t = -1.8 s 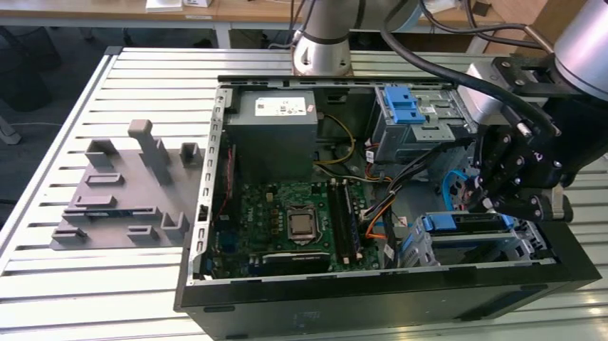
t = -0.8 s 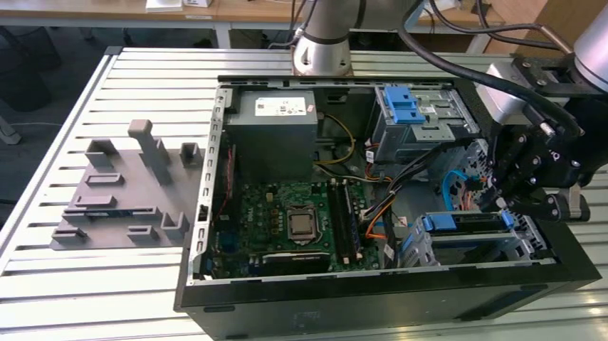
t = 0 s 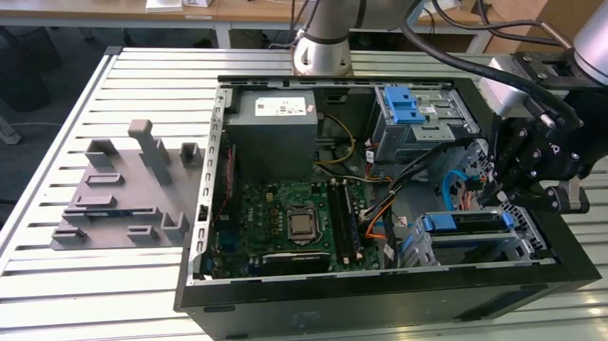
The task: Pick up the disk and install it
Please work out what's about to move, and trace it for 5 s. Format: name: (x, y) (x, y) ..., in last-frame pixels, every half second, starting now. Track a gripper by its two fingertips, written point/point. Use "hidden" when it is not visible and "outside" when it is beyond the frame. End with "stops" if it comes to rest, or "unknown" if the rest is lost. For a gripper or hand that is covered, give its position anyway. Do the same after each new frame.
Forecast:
gripper: (490, 201)/(490, 202) (488, 195)/(488, 196) (487, 190)/(487, 191) (489, 187)/(489, 187) (494, 186)/(494, 186) (496, 184)/(497, 185) (497, 181)/(497, 182) (496, 180)/(496, 180) (497, 178)/(497, 178) (497, 175)/(500, 181) (498, 174)/(501, 184)

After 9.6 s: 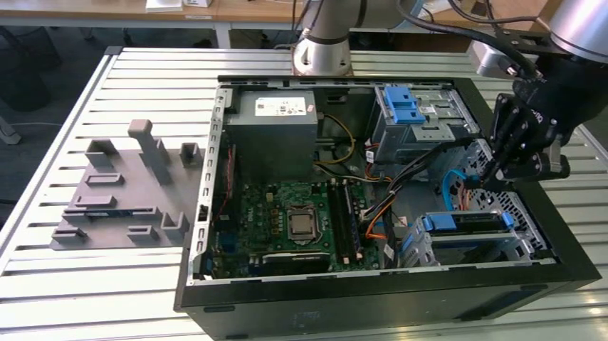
gripper: (490, 181)/(492, 185) (491, 183)/(493, 187) (491, 187)/(492, 191) (493, 192)/(495, 196) (493, 192)/(495, 196) (492, 193)/(494, 197) (493, 195)/(495, 200) (494, 199)/(496, 203) stops

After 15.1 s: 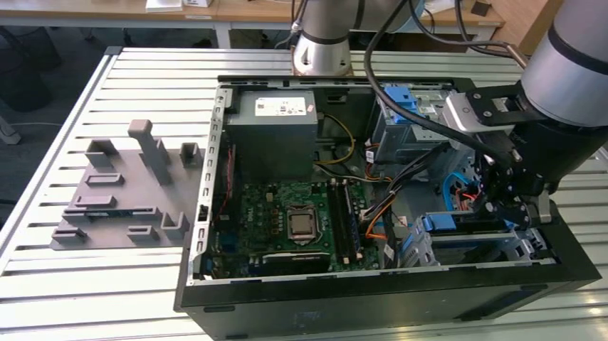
gripper: (483, 209)/(483, 210) (484, 207)/(485, 208) (486, 206)/(486, 206) (486, 204)/(486, 205) (483, 203)/(483, 204) (475, 203)/(475, 203) (473, 201)/(473, 202) (473, 200)/(473, 200) (472, 199)/(472, 200) stops

